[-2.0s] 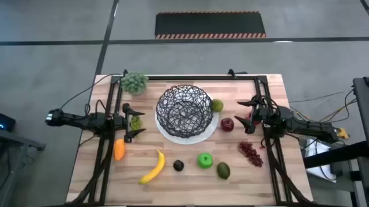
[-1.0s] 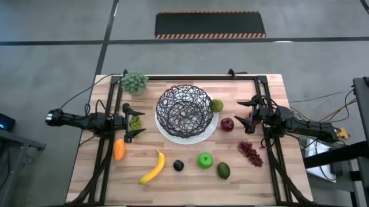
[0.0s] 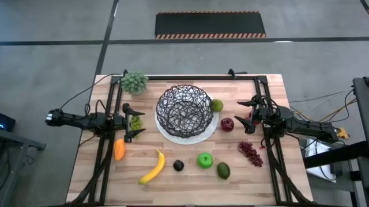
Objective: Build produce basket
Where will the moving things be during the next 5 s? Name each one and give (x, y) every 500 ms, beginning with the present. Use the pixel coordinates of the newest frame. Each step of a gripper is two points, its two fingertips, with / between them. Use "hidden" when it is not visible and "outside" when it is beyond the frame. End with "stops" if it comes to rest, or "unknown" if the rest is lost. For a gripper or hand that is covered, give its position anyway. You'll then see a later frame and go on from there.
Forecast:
robot's left gripper: (146, 116)/(147, 129) (146, 116)/(147, 129) (145, 114)/(146, 128) (139, 108)/(139, 122) (137, 107)/(137, 121) (135, 105)/(132, 117) (133, 104)/(130, 116) (134, 101)/(134, 113) (137, 102)/(137, 113) stops
robot's right gripper: (231, 118)/(234, 105) (231, 118)/(234, 105) (231, 118)/(233, 106) (232, 117)/(233, 107) (234, 113)/(235, 103) (235, 112)/(236, 102) (238, 117)/(235, 107) (231, 124)/(227, 111) (220, 141)/(217, 128) (224, 156)/(224, 143) (207, 165)/(206, 151)

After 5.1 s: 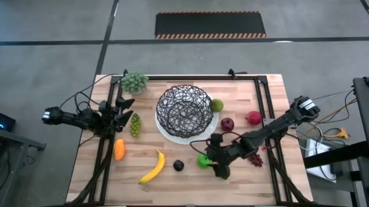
green apple: (205, 160) (205, 160) (205, 160) (205, 160) (205, 160) (205, 160) (194, 142) (180, 119) (180, 112) (181, 105) (181, 101)
robot's right gripper: (207, 165)/(205, 151) (203, 166)/(201, 156) (204, 162)/(203, 159) (204, 163)/(203, 157) (204, 162)/(203, 157) (203, 160)/(203, 160) (197, 160)/(197, 160) (178, 111)/(178, 111) (177, 97)/(177, 97) (180, 95)/(180, 94) (180, 98)/(182, 95)

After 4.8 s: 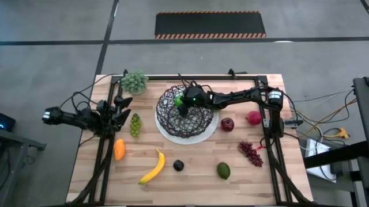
yellow banana: (155, 169) (155, 169) (155, 169) (155, 169) (155, 169) (155, 169) (155, 169) (155, 169) (157, 166) (160, 162) (171, 153)
robot's left gripper: (135, 100)/(134, 111) (139, 102)/(139, 113) (146, 100)/(146, 110) (162, 117)/(164, 125) (146, 155)/(156, 161) (149, 170)/(159, 179) (151, 169)/(159, 178) (151, 169)/(158, 176) (152, 169)/(157, 175) (156, 168)/(159, 172) (170, 155)/(172, 160)
robot's right gripper: (180, 98)/(181, 97) (183, 94)/(187, 89) (199, 115)/(200, 109) (206, 127)/(206, 121) (206, 127)/(206, 121) (206, 127)/(206, 121) (206, 128)/(206, 122) (206, 128)/(205, 122) (206, 128)/(206, 122) (206, 130)/(205, 124) (203, 138)/(201, 132)

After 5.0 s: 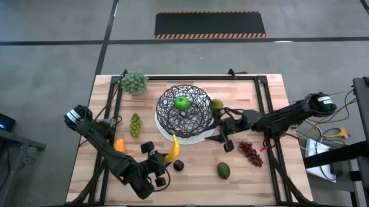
yellow banana: (171, 153) (172, 146) (173, 141) (174, 140) (177, 135) (186, 115) (186, 115) (184, 122) stops
robot's left gripper: (170, 155)/(172, 160) (172, 146)/(175, 152) (174, 139)/(177, 144) (174, 139)/(177, 145) (171, 136)/(176, 148) (160, 129)/(166, 141) (157, 125)/(164, 137) (156, 125)/(164, 136) (160, 144)/(164, 155) (128, 153)/(139, 158) (113, 147)/(125, 151)
robot's right gripper: (203, 138)/(201, 132) (188, 147)/(183, 137) (176, 150)/(172, 141) (174, 148)/(172, 143) (175, 144)/(173, 138) (190, 116)/(190, 111) (185, 121)/(186, 116) (184, 122)/(186, 115) (189, 129)/(189, 120) (193, 139)/(192, 131) (194, 139)/(193, 132)

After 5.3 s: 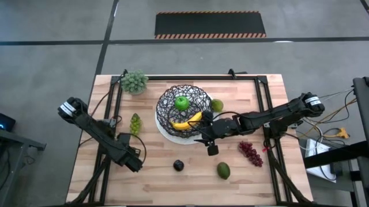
oblong orange fruit: hidden hidden hidden hidden (150, 149) (166, 152) (171, 150) (174, 146) (174, 145) stops
robot's left gripper: (115, 149)/(127, 152) (115, 148)/(126, 151) (117, 150)/(127, 152) (126, 149)/(132, 151) (149, 142)/(153, 147) (172, 152)/(173, 160) (174, 144)/(176, 152) (176, 141)/(178, 149) (177, 141)/(179, 148) stops
robot's right gripper: (194, 140)/(193, 132) (195, 140)/(194, 133) (195, 141)/(194, 133) (195, 141)/(194, 134) (189, 140)/(188, 132) (182, 149)/(180, 140) (185, 157)/(180, 144) (186, 162)/(181, 149) (181, 159)/(177, 147) (180, 153)/(177, 140) (179, 148)/(177, 134)

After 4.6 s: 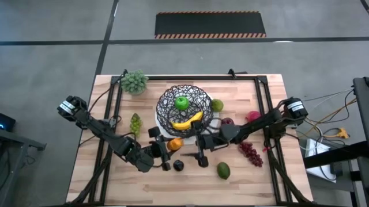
oblong orange fruit: (175, 144) (176, 143) (176, 142) (177, 141) (187, 119) (195, 100) (195, 98) (197, 99) (194, 103) stops
robot's left gripper: (177, 140)/(179, 147) (178, 137)/(181, 145) (179, 136)/(182, 145) (175, 132)/(179, 146) (161, 125)/(165, 138) (157, 123)/(161, 136) (157, 122)/(161, 135) (157, 122)/(161, 135) (156, 123)/(162, 135) (152, 125)/(160, 131) (139, 130)/(149, 133)
robot's right gripper: (180, 151)/(178, 137) (178, 148)/(176, 134) (176, 147)/(175, 139) (175, 143)/(175, 136) (184, 117)/(186, 111) (194, 101)/(197, 97) (190, 98)/(193, 93) (192, 100)/(197, 94) (191, 99)/(196, 92) (190, 117)/(192, 107) (190, 120)/(192, 110)

